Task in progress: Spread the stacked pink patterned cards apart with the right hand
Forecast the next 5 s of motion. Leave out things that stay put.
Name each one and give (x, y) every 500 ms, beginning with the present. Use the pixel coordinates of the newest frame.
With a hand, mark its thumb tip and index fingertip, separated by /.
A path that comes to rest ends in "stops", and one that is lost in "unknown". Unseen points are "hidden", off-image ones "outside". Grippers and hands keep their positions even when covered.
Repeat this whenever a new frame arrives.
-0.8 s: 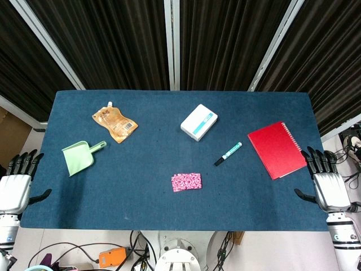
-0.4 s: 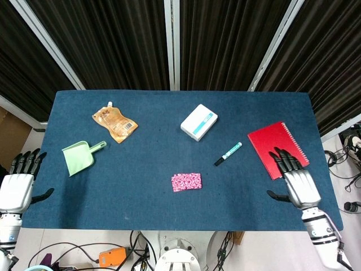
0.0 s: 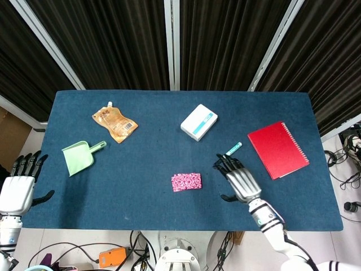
pink patterned card: (190, 181) (190, 181) (190, 181) (190, 181) (190, 181) (192, 172) (188, 160) (176, 157) (173, 155) stops
right robot hand: (221, 196)/(214, 165) (201, 192)/(194, 167) (192, 190)/(187, 169) (191, 190)/(186, 169) (190, 189)/(186, 169) (194, 181)/(190, 161) (191, 170)/(186, 149) (179, 166)/(173, 145) (178, 166)/(168, 144) (197, 182)/(186, 161) (196, 189)/(188, 168)

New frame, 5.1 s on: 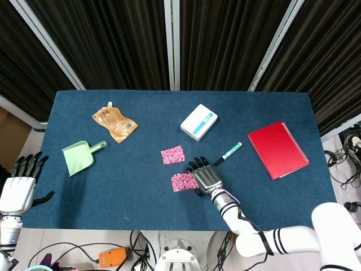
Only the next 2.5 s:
pink patterned card: (188, 181) (188, 181) (189, 181) (191, 178) (217, 182) (229, 187)
right robot hand: (195, 190)/(187, 169) (192, 189)/(183, 169) (192, 188)/(184, 168) (195, 187)/(188, 166) (221, 191)/(214, 170) (233, 197)/(226, 177)

